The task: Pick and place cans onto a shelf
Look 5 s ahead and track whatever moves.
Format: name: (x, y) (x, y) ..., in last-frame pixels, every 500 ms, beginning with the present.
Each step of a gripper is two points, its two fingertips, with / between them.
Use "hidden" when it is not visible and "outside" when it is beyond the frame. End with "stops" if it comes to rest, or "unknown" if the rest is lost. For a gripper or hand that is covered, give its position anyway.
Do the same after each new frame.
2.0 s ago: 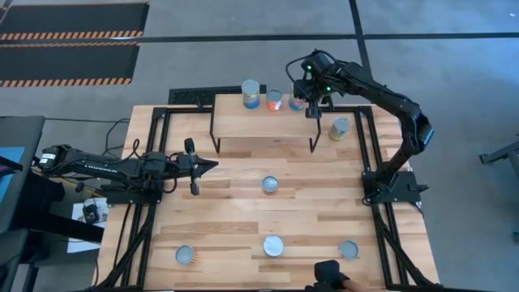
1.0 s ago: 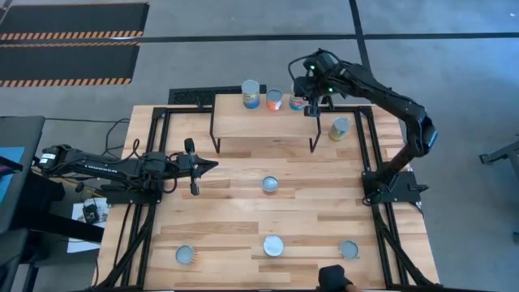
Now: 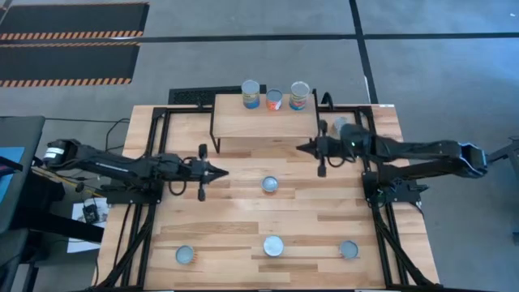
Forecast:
short orange can: (269, 185) (269, 185) (269, 185) (268, 184) (258, 167) (239, 127) (230, 104) stops
robot's left gripper: (229, 174)/(229, 174) (258, 185)/(258, 185) (270, 187)/(269, 193) (269, 188)/(268, 193) (266, 182)/(266, 182) (237, 126)/(237, 126) (236, 106)/(236, 106) (236, 106)/(236, 106) (235, 104)/(236, 106) (238, 116)/(238, 117) (242, 160)/(242, 160)
robot's right gripper: (296, 147)/(296, 147) (305, 152)/(305, 151) (305, 152)/(305, 151) (305, 152)/(305, 151) (305, 152)/(305, 151) (305, 151)/(305, 151) (305, 151)/(305, 151) (305, 151)/(305, 151) (305, 151)/(305, 151) (307, 150)/(307, 149) (307, 155)/(307, 155)

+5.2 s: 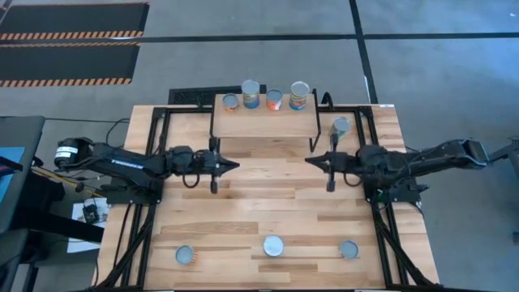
tall can with blue fruit label: (273, 246) (273, 246) (273, 246) (273, 246) (273, 246) (272, 246) (274, 240) (283, 203) (294, 145) (299, 119) (299, 116)
robot's right gripper: (305, 160)/(305, 160) (332, 153)/(332, 153) (304, 187)/(304, 187) (286, 229)/(286, 226) (281, 258)/(278, 248) (278, 259)/(276, 252) (275, 253)/(274, 249) (282, 217)/(281, 216) (297, 135)/(297, 135) (297, 118)/(297, 118) (297, 117)/(298, 112)

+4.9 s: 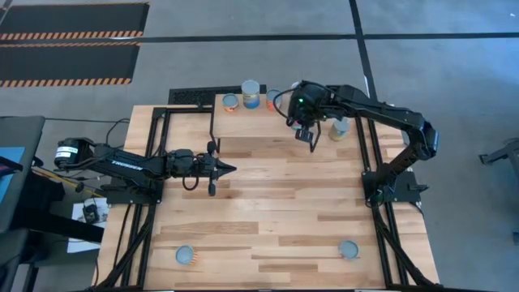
robot's left gripper: (236, 169)/(236, 169) (236, 169)/(236, 169) (236, 169)/(236, 169) (237, 177)/(237, 178) (230, 190)/(230, 190) (224, 219)/(224, 219) (199, 260)/(201, 262) (191, 248)/(197, 253) (191, 253)/(195, 256) (194, 257)/(196, 259) (215, 224)/(215, 224)
robot's right gripper: (297, 118)/(297, 115) (294, 117)/(295, 110) (289, 152)/(289, 151) (292, 171)/(292, 170) (300, 168)/(300, 167) stops

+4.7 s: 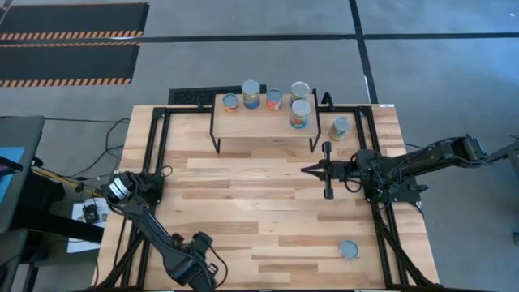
orange patterned can: hidden hidden (266, 129) (277, 119) stops
robot's left gripper: (196, 255)/(196, 255) (232, 197)/(232, 197) (264, 133)/(264, 133) (273, 124)/(273, 124) (274, 123)/(274, 124) (275, 119)/(275, 121) (269, 114)/(269, 114) (261, 118)/(261, 118) (265, 115)/(265, 115) (261, 118)/(261, 118) (259, 133)/(259, 133)
robot's right gripper: (301, 170)/(301, 169) (301, 169)/(301, 169) (300, 165)/(300, 165) (303, 156)/(303, 156) stops

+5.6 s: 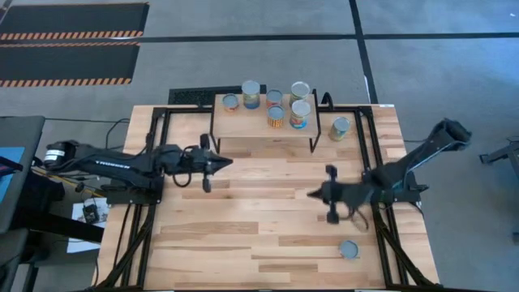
short pink and blue can: (348, 250) hidden hidden hidden hidden hidden (238, 161) (236, 149) (235, 137) (233, 127) (230, 125)
robot's left gripper: (233, 161)/(233, 161) (231, 168)/(231, 168) (230, 175)/(230, 175) (222, 175)/(222, 175) (211, 171)/(211, 171) (212, 173)/(212, 173) (212, 171)/(212, 171) (211, 166)/(211, 166) stops
robot's right gripper: (308, 196)/(308, 196) (332, 244)/(332, 242) (341, 258)/(345, 251) (339, 253)/(341, 250) (290, 230)/(290, 230) (246, 198)/(246, 198) (241, 168)/(241, 168) (237, 136)/(237, 136) (232, 133)/(232, 133) (233, 132)/(233, 130) (229, 132)/(229, 128)

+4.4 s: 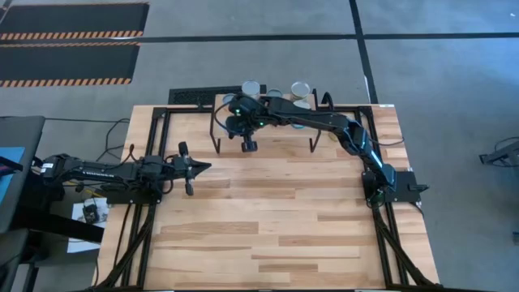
robot's right gripper: (234, 131)/(234, 131) (229, 131)/(228, 127) (225, 128)/(225, 124) (237, 129)/(237, 128) (228, 129)/(228, 128) (225, 129)/(225, 123) (221, 126)/(221, 124) (225, 117)/(225, 117) (229, 120)/(229, 120) (231, 121)/(231, 120) (233, 120)/(233, 119)

